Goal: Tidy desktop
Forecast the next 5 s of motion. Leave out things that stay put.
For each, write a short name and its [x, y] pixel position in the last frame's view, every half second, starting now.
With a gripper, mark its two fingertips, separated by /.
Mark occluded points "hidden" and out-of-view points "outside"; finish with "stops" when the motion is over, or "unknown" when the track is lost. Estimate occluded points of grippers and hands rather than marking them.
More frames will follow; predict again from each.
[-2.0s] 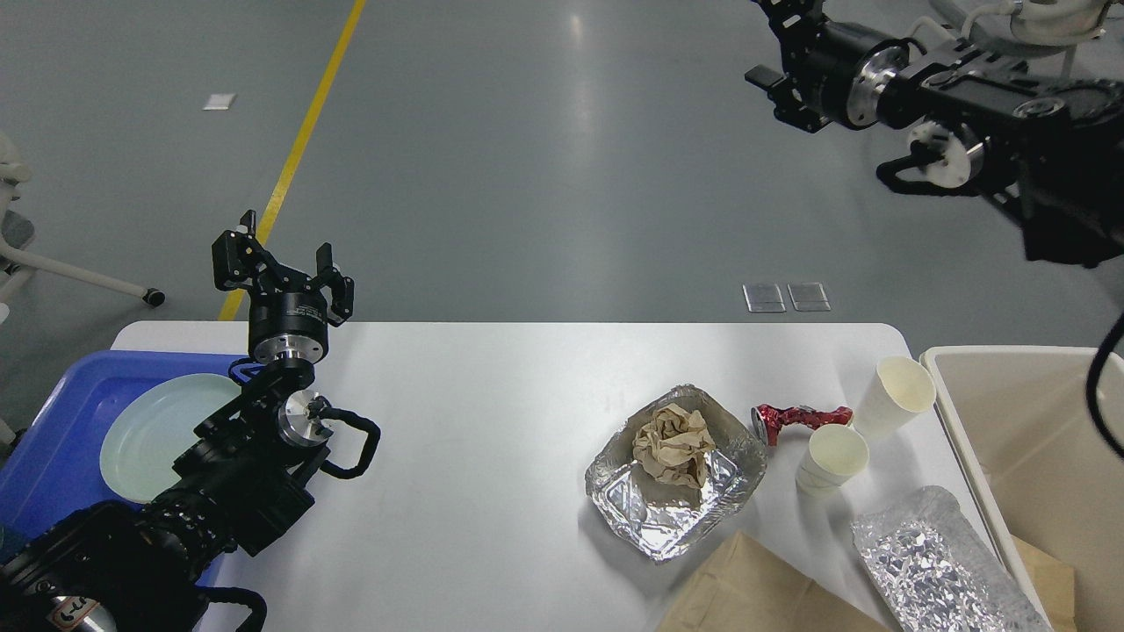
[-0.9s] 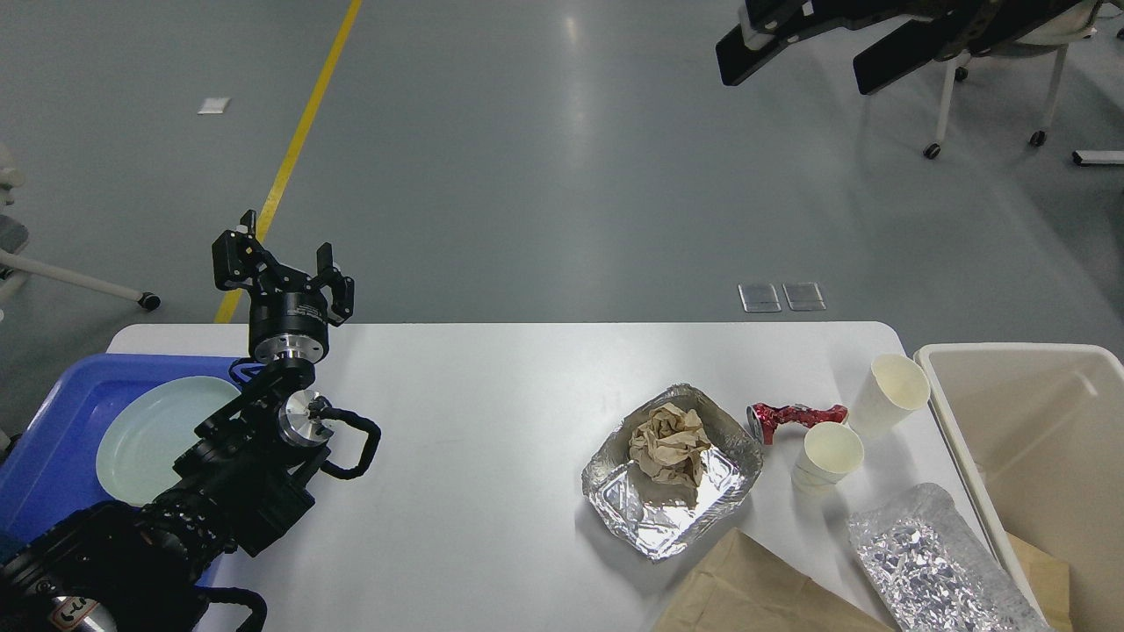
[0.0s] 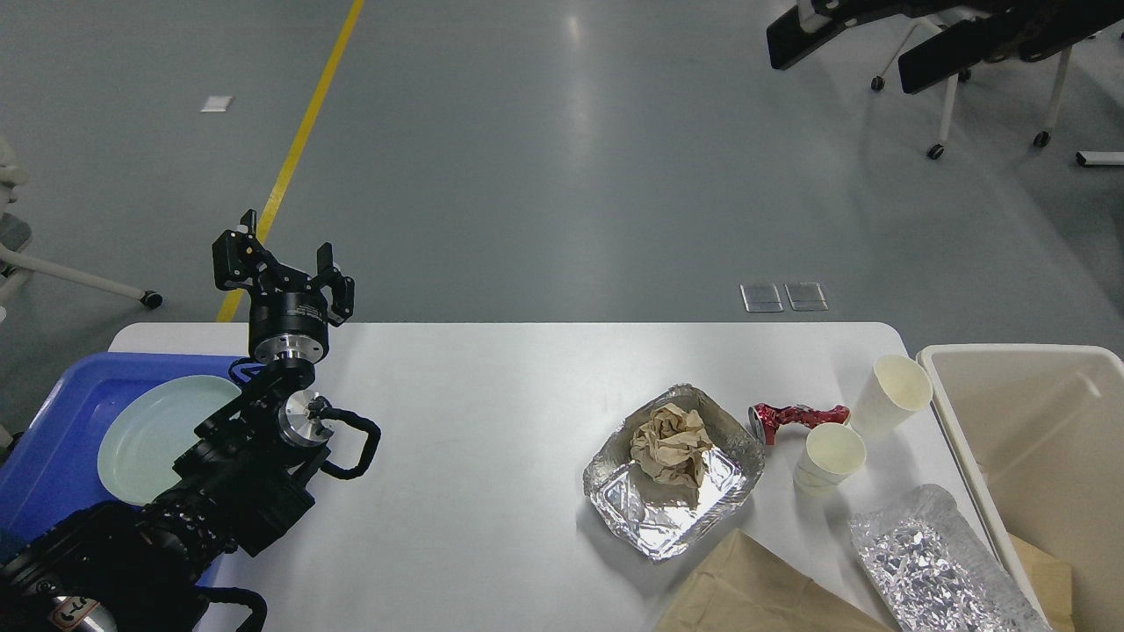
brown paper bag: [769, 614] [769, 614] [769, 614] [769, 614] [769, 614] [769, 614] [769, 613] [766, 609] [768, 585] [667, 347] [626, 185]
robot's right gripper: [760, 71]/[880, 87] [756, 29]/[875, 51] [747, 28]/[862, 52] [748, 87]/[845, 112] [710, 254]/[790, 275] [694, 460]/[766, 459] [756, 584]/[807, 552] [768, 588]/[772, 584] [783, 568]/[783, 568] [791, 405]/[791, 405] [643, 4]/[643, 4]

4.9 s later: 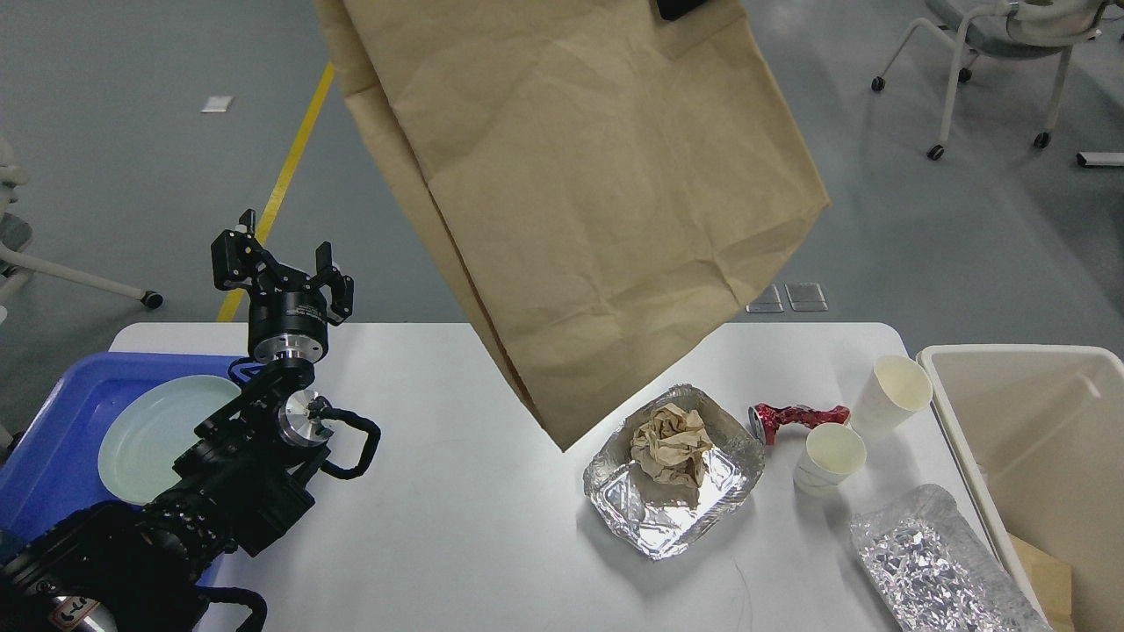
brown paper bag: [576, 169] [903, 277] [1071, 354] [1040, 477] [1022, 544] stops
white paper cup: [892, 397] [892, 397] [892, 397] [892, 397] [892, 397] [892, 397] [892, 397] [892, 397] [892, 397] [889, 401] [859, 350]
robot's right gripper: [641, 21]/[641, 21] [895, 180]/[895, 180] [1057, 286]/outside [1041, 280]/outside [828, 185]/[915, 187] [602, 87]/[699, 118] [741, 282]/[815, 281] [771, 334]/[835, 333] [821, 367]/[882, 364] [857, 403]/[871, 402] [859, 389]/[859, 389]

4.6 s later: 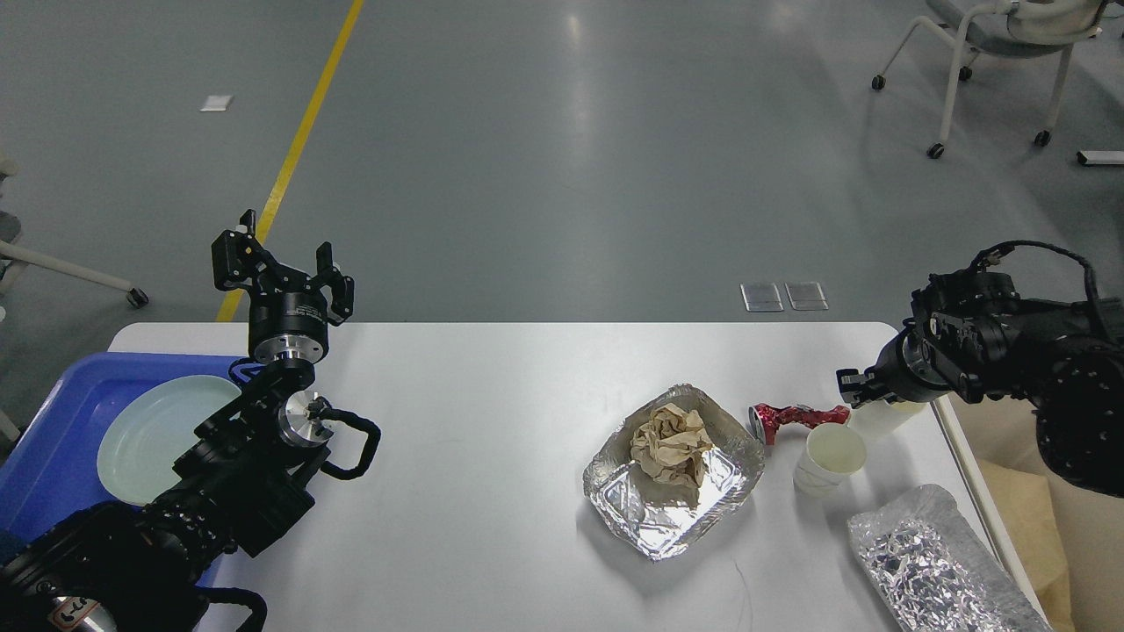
white paper cup: [889, 402] [852, 337] [815, 273] [777, 323] [937, 323] [1027, 381] hidden hidden hidden hidden hidden
robot's right gripper: [864, 403]/[864, 403] [857, 373]/[857, 373] [822, 229]/[822, 229] [746, 323]/[746, 323] [914, 301]/[914, 301] [990, 362]/[1062, 355] [960, 354]/[1043, 344] [758, 197]/[837, 196] [653, 251]/[741, 237] [667, 291]/[747, 269] [751, 334]/[825, 317]

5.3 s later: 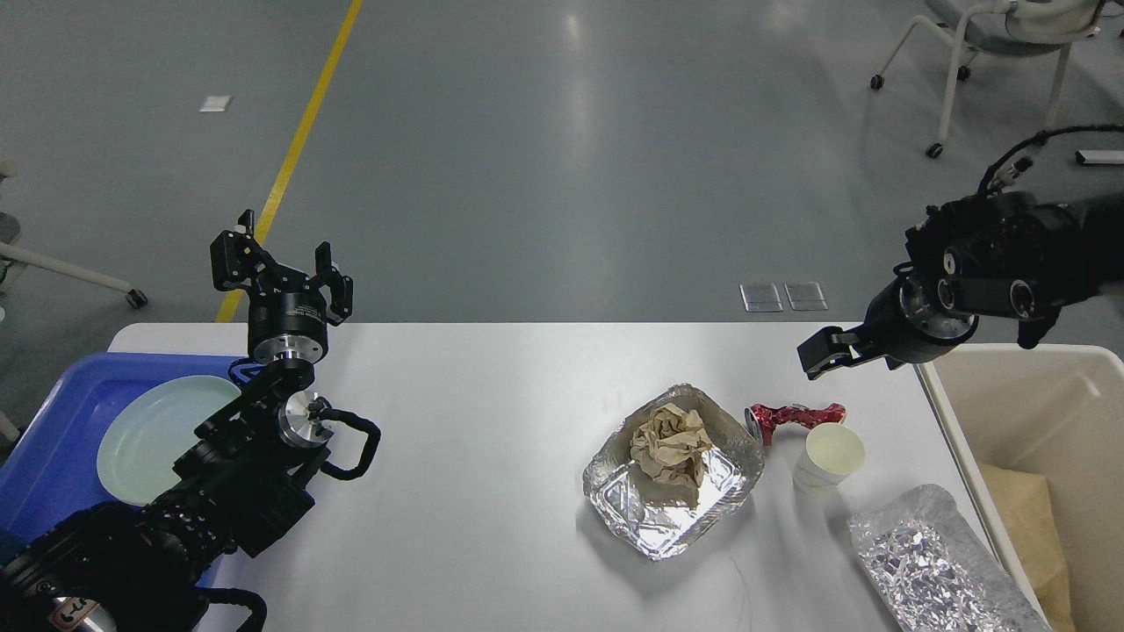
white paper cup: [829, 458] [829, 458] [828, 457] [833, 455] [844, 381] [784, 347] [810, 317] [946, 312] [1004, 421] [1004, 513] [1001, 523]
robot's right gripper: [805, 374]/[878, 364] [848, 433]/[916, 422] [840, 441]/[901, 429] [850, 457]/[850, 457] [869, 407]/[869, 407] [818, 336]/[818, 336] [776, 345]/[776, 345] [973, 286]/[973, 286] [999, 354]/[1080, 329] [927, 283]/[1009, 278] [697, 249]/[785, 247]

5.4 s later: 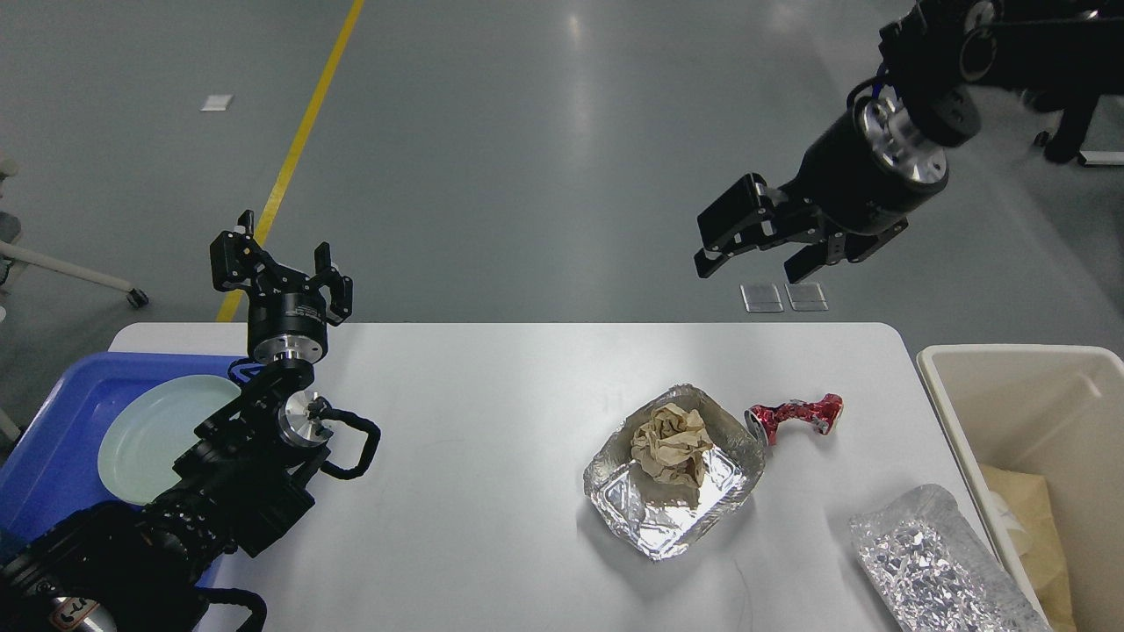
crushed red can: [794, 418] [794, 418] [794, 418] [793, 418] [791, 416] [792, 416] [758, 326] [680, 158] [584, 42] [763, 184] [923, 358]
robot's right gripper: [680, 273]/[765, 275] [737, 350]/[803, 354] [794, 372]/[859, 376] [810, 405]/[855, 409] [817, 410]/[842, 413] [832, 420]/[832, 420] [808, 375]/[808, 375] [753, 175]/[753, 175] [622, 8]/[622, 8] [798, 171]/[798, 171] [1013, 330]/[1021, 330]

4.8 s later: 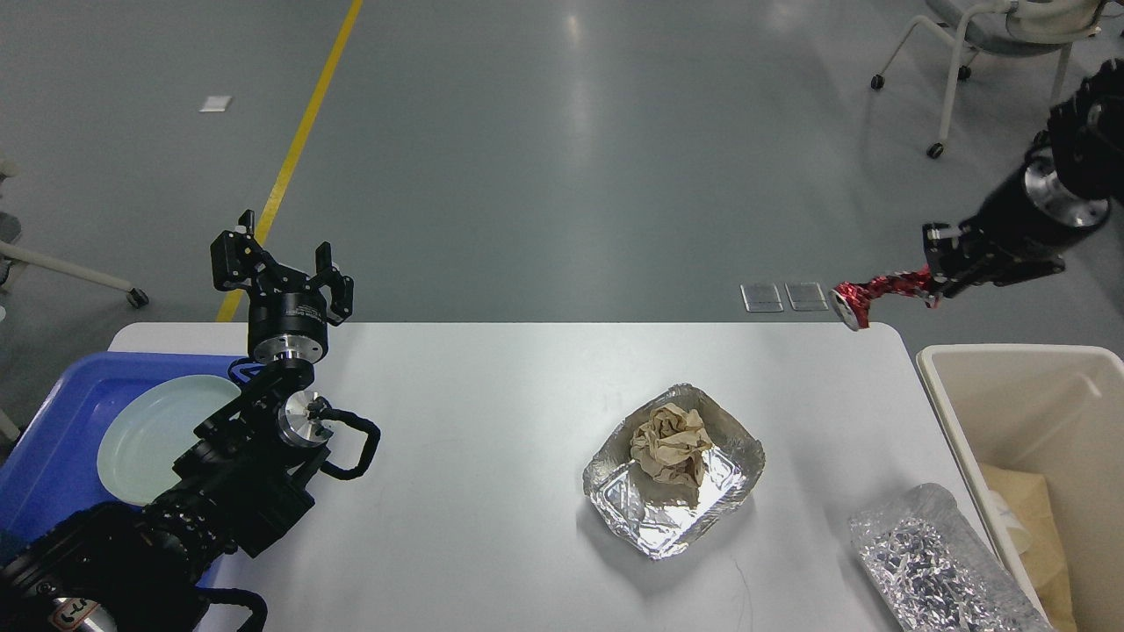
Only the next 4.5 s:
crushed red can: [887, 295] [974, 446] [993, 467] [992, 463] [992, 463] [992, 463] [992, 463] [992, 463] hidden hidden
robot's right gripper: [930, 288]/[930, 288] [1051, 377]/outside [967, 308]/[1050, 299] [719, 178]/[794, 187] [642, 304]/[736, 299] [747, 408]/[833, 406] [809, 468]/[885, 471] [826, 493]/[897, 500] [828, 497]/[894, 521] [867, 523]/[867, 523]

